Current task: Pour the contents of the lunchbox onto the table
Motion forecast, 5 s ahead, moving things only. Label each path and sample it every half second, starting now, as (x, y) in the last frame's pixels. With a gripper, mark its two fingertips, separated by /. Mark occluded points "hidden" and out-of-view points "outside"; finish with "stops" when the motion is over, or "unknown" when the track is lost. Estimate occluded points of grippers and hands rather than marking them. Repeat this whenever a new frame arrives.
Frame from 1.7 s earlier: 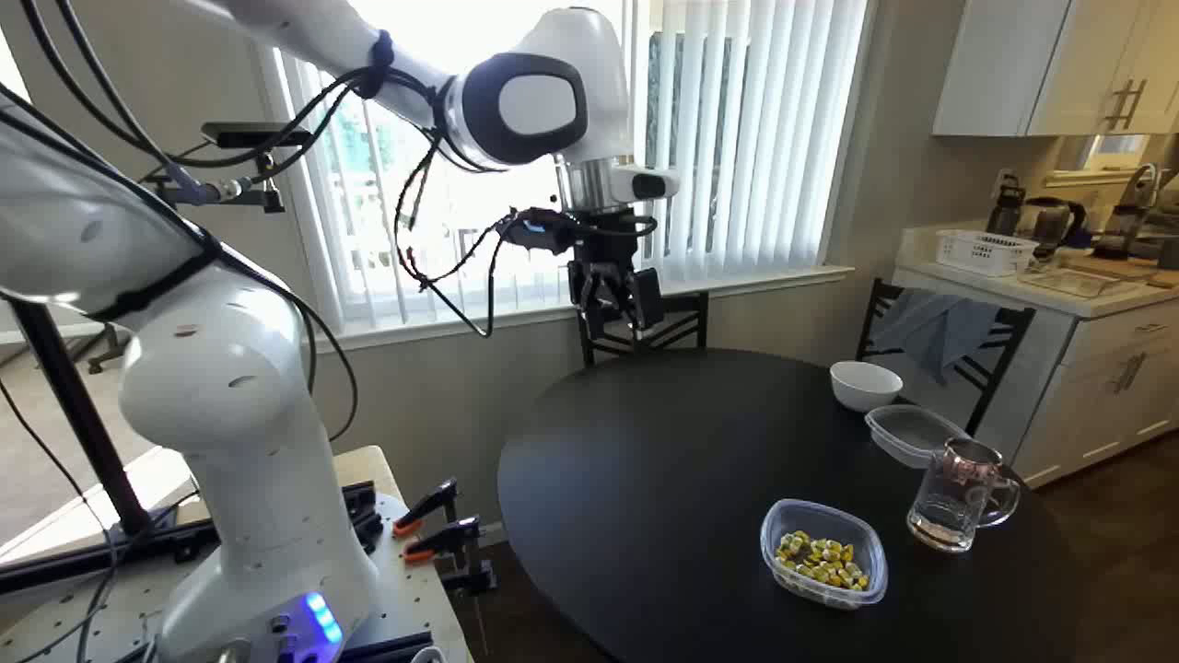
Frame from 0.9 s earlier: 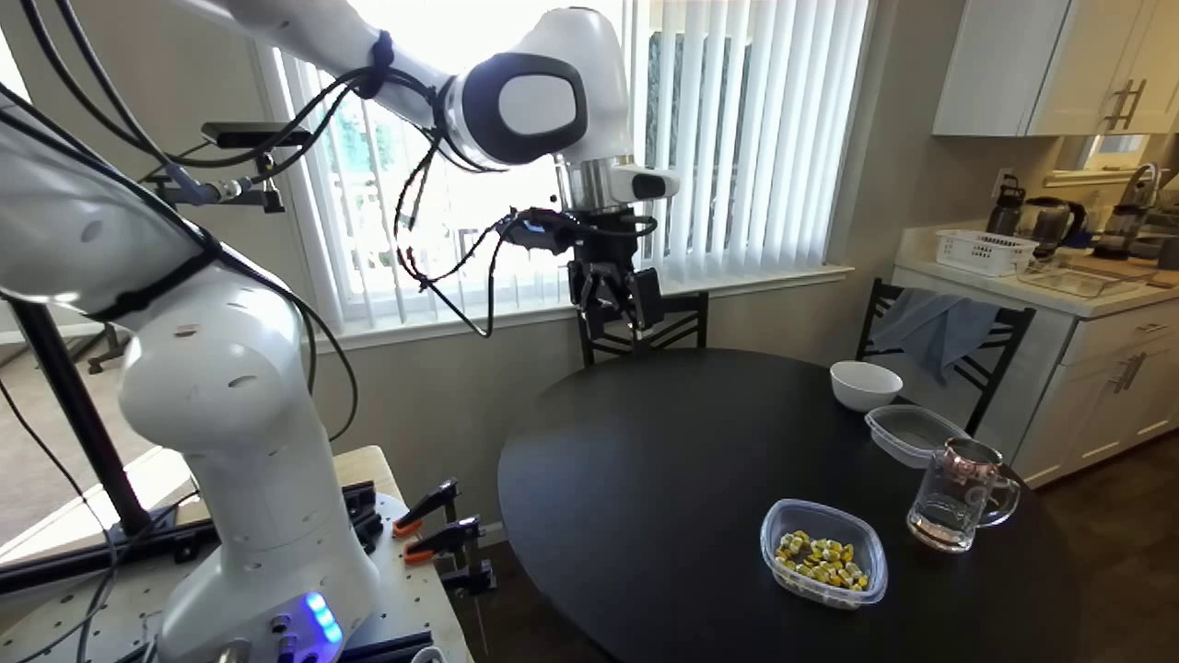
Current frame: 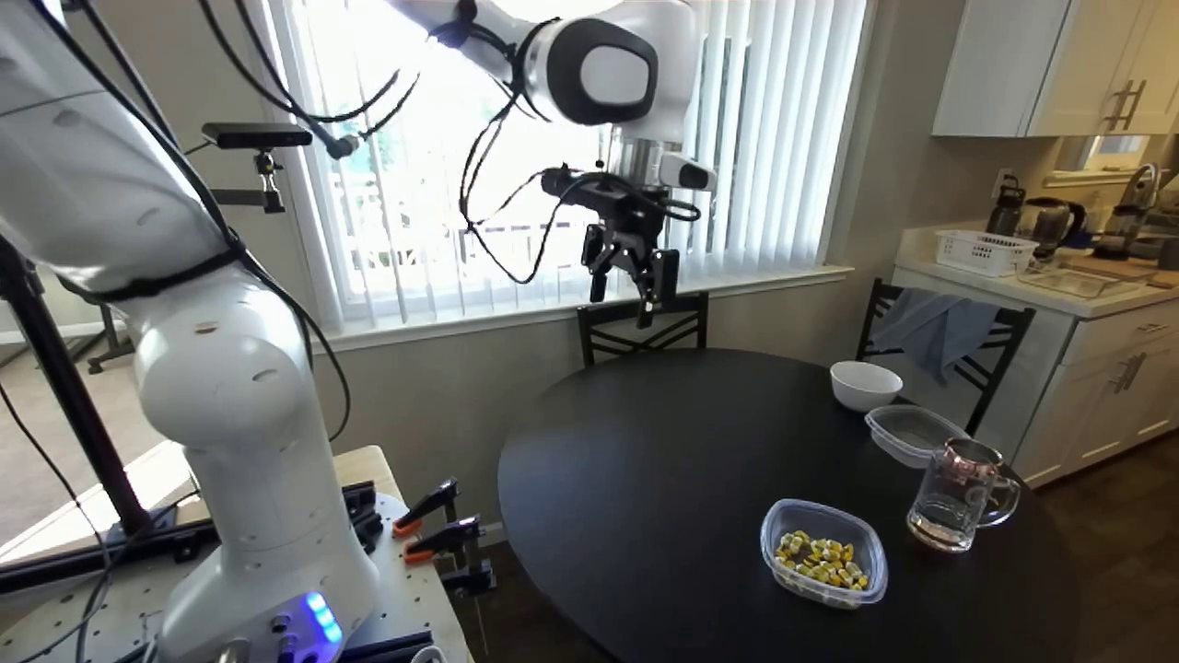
gripper: (643, 327)/(600, 304) (707, 394)/(664, 367) (769, 431)/(716, 418) (774, 427)/(720, 418) (771, 433)/(715, 422) (783, 454)/(725, 443) (825, 459)/(768, 458) (830, 459)/(773, 459) (840, 475)/(784, 475) (814, 515)/(758, 504) (805, 532)/(752, 523)

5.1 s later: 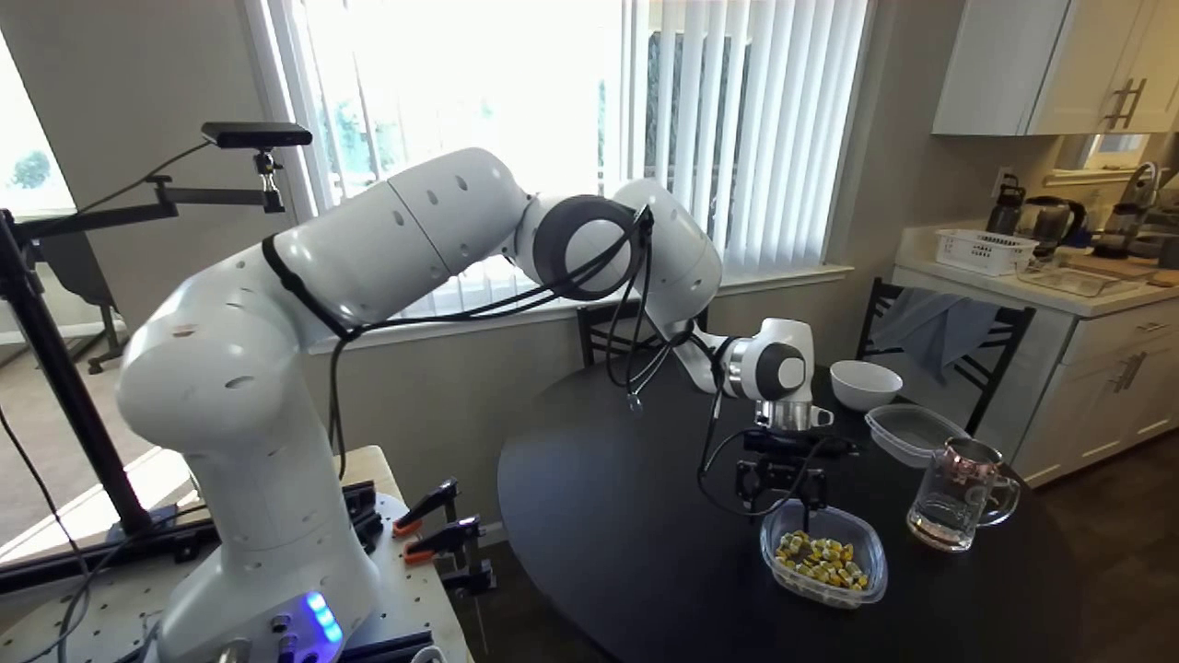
clear plastic lunchbox: (823, 552) (829, 551) (820, 525) (811, 497) (765, 464) (716, 430) (686, 414) (673, 413) (658, 406) (648, 400) (651, 397)
pile of gold wrapped candies: (822, 560) (827, 558) (818, 531) (808, 501) (764, 472) (718, 443) (690, 430) (677, 431) (663, 434) (664, 450) (684, 480)
gripper: (804, 532)/(755, 524) (796, 527)/(772, 524) (785, 517)/(781, 517) (764, 489)/(760, 489) (710, 437)/(706, 437) (665, 405)/(661, 404) (657, 380)/(653, 377) (654, 382)/(651, 379) (648, 369)/(646, 366) (645, 361)/(643, 358) (651, 360)/(650, 356)

